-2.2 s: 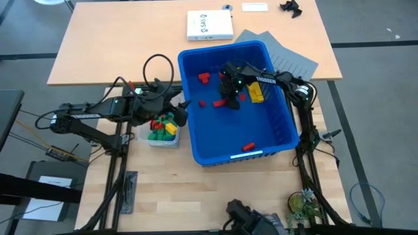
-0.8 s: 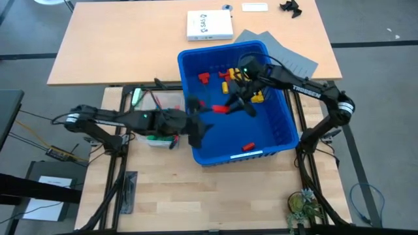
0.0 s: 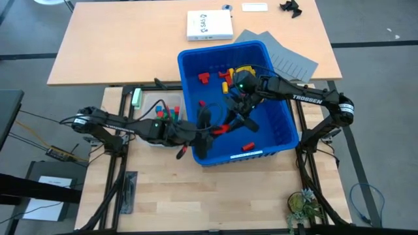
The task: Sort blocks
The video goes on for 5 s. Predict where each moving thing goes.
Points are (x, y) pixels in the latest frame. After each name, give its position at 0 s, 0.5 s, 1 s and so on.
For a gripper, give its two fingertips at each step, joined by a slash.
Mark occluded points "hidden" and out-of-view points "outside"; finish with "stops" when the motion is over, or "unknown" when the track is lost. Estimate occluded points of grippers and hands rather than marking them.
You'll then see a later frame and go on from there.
long red block: (220, 130) (205, 120) (181, 117) (157, 129) (155, 131) stops
robot's left gripper: (222, 128)/(222, 132) (214, 118)/(214, 121) (170, 110)/(173, 112) (157, 113)/(161, 115) (155, 109)/(164, 115) (159, 108)/(169, 115) stops
robot's right gripper: (226, 132)/(223, 128) (230, 120)/(225, 108) (230, 93)/(231, 76) (230, 84)/(234, 69) (228, 85)/(232, 70) (222, 89)/(227, 78) (223, 90)/(230, 82) (227, 91)/(234, 83) (233, 95)/(240, 87) (238, 100)/(246, 93) (238, 100)/(245, 95)

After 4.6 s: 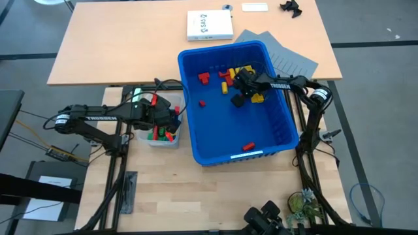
red square block: hidden hidden hidden hidden hidden (233, 86) (221, 91) (216, 93) (214, 93) (213, 93) (201, 92)
robot's left gripper: (161, 109)/(171, 115) (161, 109)/(171, 115) (161, 109)/(171, 115) (161, 108)/(171, 116) (164, 102)/(174, 110) (195, 105)/(202, 117) (210, 104)/(216, 115) (209, 91)/(221, 100) (209, 87)/(221, 96) (210, 88)/(218, 93) (202, 89)/(209, 94)
robot's right gripper: (238, 100)/(245, 93) (238, 100)/(244, 95) (239, 97)/(241, 96) (238, 95)/(240, 94) (237, 86)/(238, 85) (230, 82)/(230, 80) (217, 87)/(217, 86) (212, 88)/(212, 86) (210, 88)/(211, 86) (210, 87)/(210, 85) (218, 87)/(218, 81)

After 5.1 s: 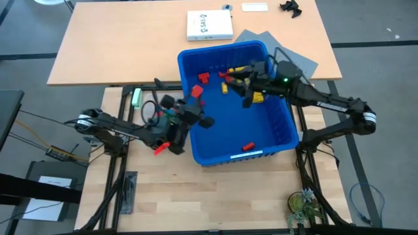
red square block: (197, 91) (163, 85) (156, 87) (148, 87) (161, 114) (161, 113) (162, 111) (163, 109) stops
robot's left gripper: (194, 89)/(201, 93) (159, 83)/(167, 86) (153, 86)/(159, 90) (148, 86)/(153, 91) (152, 108)/(158, 112) (158, 103)/(167, 111) (163, 98)/(172, 106) (171, 93)/(180, 100) stops
robot's right gripper: (224, 82)/(225, 75) (236, 72)/(241, 65) (226, 80)/(231, 74) (224, 82)/(229, 75) (226, 86)/(229, 79) (218, 92)/(222, 83) (202, 100)/(206, 92) (199, 105)/(203, 98) (200, 106)/(203, 100) (200, 104)/(201, 101) (199, 98)/(199, 98)

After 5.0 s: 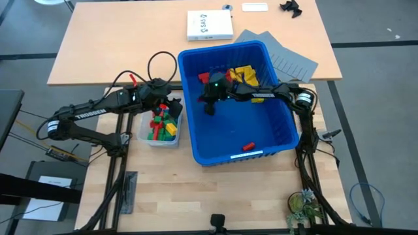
small red block: (200, 100) (206, 92) (212, 103) (212, 108) (208, 109) (190, 102) hidden hidden hidden hidden hidden
robot's left gripper: (171, 92)/(181, 100) (178, 92)/(187, 101) (203, 97)/(208, 111) (211, 103)/(215, 117) (213, 108)/(214, 113) (182, 99)/(185, 103) (149, 112)/(156, 116) (155, 105)/(166, 112) (159, 103)/(170, 110) stops
robot's right gripper: (199, 99)/(199, 98) (206, 90)/(206, 90) (214, 101)/(214, 101) (213, 107)/(213, 107) (213, 107)/(213, 105) (224, 87)/(225, 79) (222, 90)/(225, 82) (220, 88)/(225, 82) (228, 80)/(233, 76) (227, 82)/(229, 80) (233, 91)/(233, 91)

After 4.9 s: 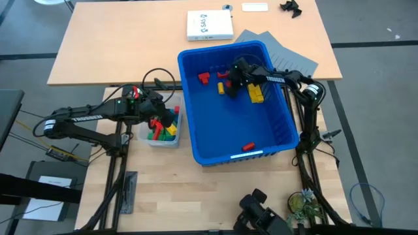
red rectangular block: (229, 84) hidden (234, 96) (234, 109) (234, 122) (234, 134) (233, 137) (232, 140) (202, 115) (173, 117) (168, 115)
robot's left gripper: (158, 103)/(169, 110) (158, 103)/(169, 110) (159, 104)/(170, 111) (161, 103)/(172, 110) (193, 101)/(198, 115) (221, 125)/(220, 140) (235, 136)/(234, 149) (235, 140)/(235, 144) (209, 114)/(210, 117) (163, 108)/(165, 110) (159, 103)/(169, 110)
robot's right gripper: (232, 89)/(232, 88) (235, 94)/(237, 92) (233, 103)/(239, 97) (234, 102)/(237, 99) (231, 109)/(232, 105) (238, 138)/(236, 134) (236, 144)/(234, 140) (236, 145)/(233, 140) (239, 128)/(234, 116) (232, 107)/(234, 95) (228, 97)/(235, 85)

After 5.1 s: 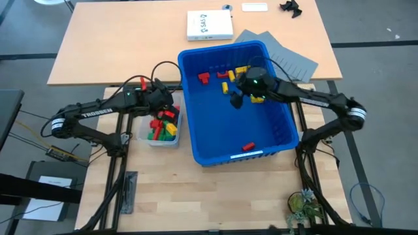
red arch block: (223, 75) (223, 75) (223, 75) (222, 81) (223, 93) hidden hidden hidden (222, 85) (222, 86) (219, 96)
yellow cylinder block: (225, 87) (229, 87) (229, 87) (229, 96) (241, 135) (233, 148) (229, 151) (227, 152) (234, 145) (239, 140) (240, 139)
yellow cylinder block: (231, 76) (231, 76) (232, 77) hidden hidden hidden hidden (214, 80) stops
robot's left gripper: (161, 100)/(172, 108) (168, 96)/(178, 104) (172, 94)/(183, 101) (172, 95)/(183, 102) (173, 96)/(184, 103) (174, 95)/(184, 102) (174, 95)/(185, 102) (175, 94)/(185, 101) (191, 93)/(199, 104) (206, 97)/(214, 110) (217, 103)/(221, 118)
robot's right gripper: (227, 91)/(234, 80) (224, 77)/(228, 73) (223, 71)/(223, 71) (226, 84)/(226, 84) (228, 90)/(228, 89) (220, 92)/(225, 88) (221, 95)/(225, 92) (223, 98)/(225, 94) (218, 89)/(220, 85) (218, 92)/(217, 86) (215, 113)/(212, 106)

